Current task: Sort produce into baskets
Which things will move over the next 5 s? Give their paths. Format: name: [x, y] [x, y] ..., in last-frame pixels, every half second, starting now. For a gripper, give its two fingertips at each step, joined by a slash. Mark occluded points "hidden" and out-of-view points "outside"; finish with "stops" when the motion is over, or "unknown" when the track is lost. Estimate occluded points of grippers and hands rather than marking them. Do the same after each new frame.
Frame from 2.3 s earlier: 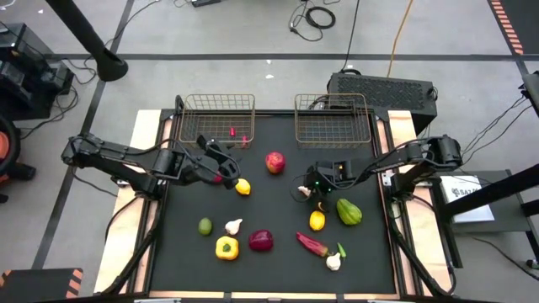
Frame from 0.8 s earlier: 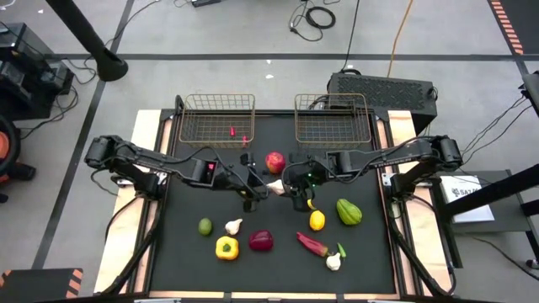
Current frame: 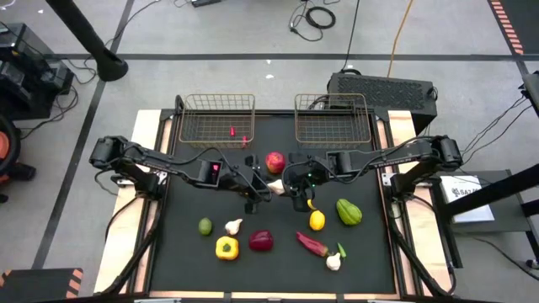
white garlic bulb: [276, 187] [277, 187] [277, 186] [277, 186] hidden hidden hidden hidden [234, 121] stops
left gripper: [275, 189]/[274, 181] [275, 188]/[274, 181] [275, 188]/[274, 182] [270, 179]/[268, 172] [257, 157]/[254, 148] [244, 136]/[240, 123] [239, 139]/[235, 124] [239, 159]/[235, 140] [239, 175]/[235, 153] stops
right gripper: [281, 192]/[280, 183] [282, 194]/[281, 180] [283, 195]/[282, 177] [287, 196]/[286, 174] [295, 194]/[294, 172] [303, 193]/[302, 170] [311, 197]/[309, 174] [318, 205]/[315, 181] [325, 211]/[321, 188] [333, 216]/[332, 193] [338, 221]/[339, 199]

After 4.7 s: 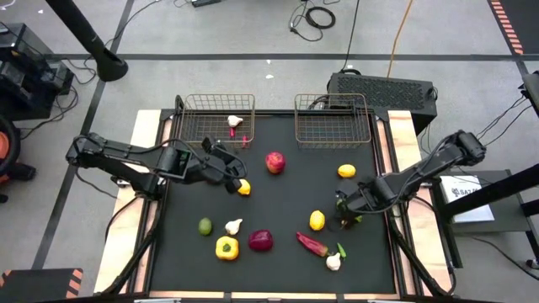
green chayote: [349, 212] [347, 212] [346, 213] [342, 211] [337, 208] [313, 184] [279, 153] [246, 123] [235, 127] [231, 135] [231, 136]
left gripper: [241, 177]/[236, 155] [241, 178]/[237, 157] [241, 178]/[237, 157] [241, 178]/[237, 157] [241, 178]/[237, 157] [237, 175]/[233, 153] [230, 168]/[225, 146] [222, 161]/[217, 139] [220, 164]/[216, 143] [219, 167]/[216, 146] [222, 170]/[218, 150]
right gripper: [337, 220]/[337, 195] [339, 222]/[341, 201] [338, 222]/[341, 203] [335, 219]/[339, 202] [331, 216]/[334, 200] [308, 191]/[313, 176] [275, 161]/[281, 147] [242, 132]/[248, 118] [231, 135]/[236, 119] [237, 148]/[240, 129] [273, 171]/[276, 149]

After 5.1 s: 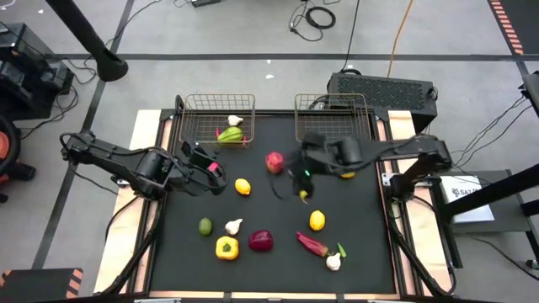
left gripper: [223, 172]/[219, 151] [237, 189]/[228, 168] [248, 212]/[237, 195] [243, 230]/[234, 211] [238, 235]/[231, 217] [233, 238]/[231, 219] [230, 238]/[232, 220] [230, 236]/[235, 220] [230, 232]/[235, 220] [229, 229]/[234, 219] [228, 226]/[233, 217]
right gripper: [285, 177]/[287, 155] [318, 194]/[321, 171] [323, 190]/[325, 168] [318, 192]/[322, 170] [315, 193]/[320, 170] [312, 189]/[317, 166] stops

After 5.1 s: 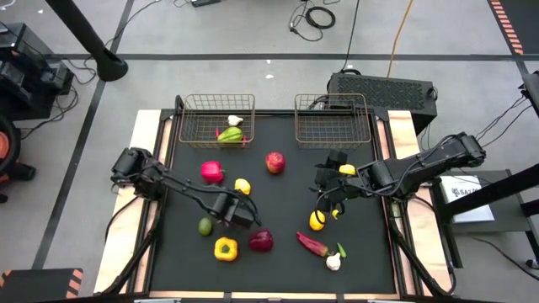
left gripper: [228, 226]/[232, 217] [224, 236]/[230, 228] [221, 244]/[227, 236] [220, 237]/[226, 229] [218, 230]/[224, 222] [217, 224]/[225, 219] [217, 220]/[230, 220] stops

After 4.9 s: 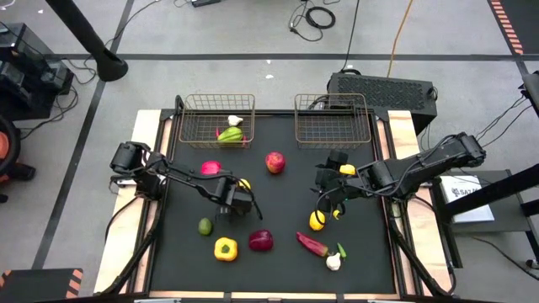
white garlic bulb: hidden hidden hidden hidden [200, 123] hidden [205, 142] stops
left gripper: [216, 219]/[230, 221] [216, 215]/[231, 216] [211, 165]/[223, 167] [202, 137]/[220, 142] [199, 123]/[217, 125] [218, 168]/[211, 148] [219, 236]/[212, 216] [224, 245]/[200, 231] [222, 244]/[202, 236] [225, 248]/[209, 240] [226, 248]/[218, 243]
right gripper: [311, 189]/[316, 166] [311, 189]/[316, 166] [311, 189]/[316, 166] [311, 189]/[317, 166] [311, 189]/[317, 166] [308, 192]/[314, 170] [301, 208]/[303, 185] stops

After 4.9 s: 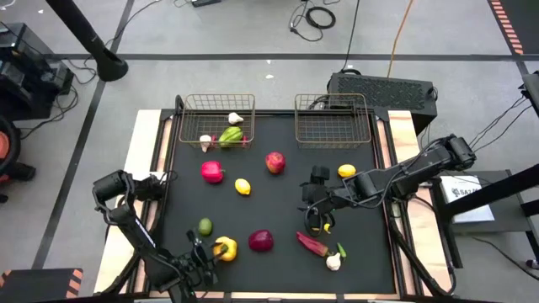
yellow bell pepper: [225, 248] [223, 244] [227, 205] [214, 149] [207, 118] [207, 122] [206, 126] stops
left gripper: [226, 249]/[218, 243] [225, 245]/[220, 242] [228, 208]/[223, 205] [219, 154]/[213, 150] [215, 122]/[207, 117] [217, 122]/[206, 116] [220, 123]/[205, 114] [233, 142]/[223, 127] [231, 173]/[224, 155] [216, 185]/[207, 166] [207, 184]/[196, 165]
right gripper: [298, 209]/[301, 186] [297, 209]/[300, 186] [296, 205]/[298, 181] [295, 205]/[298, 180] [295, 205]/[298, 181] [297, 205]/[299, 182] [298, 206]/[301, 183] [299, 206]/[302, 183] [283, 208]/[286, 184] [249, 196]/[251, 173] [226, 185]/[227, 165]

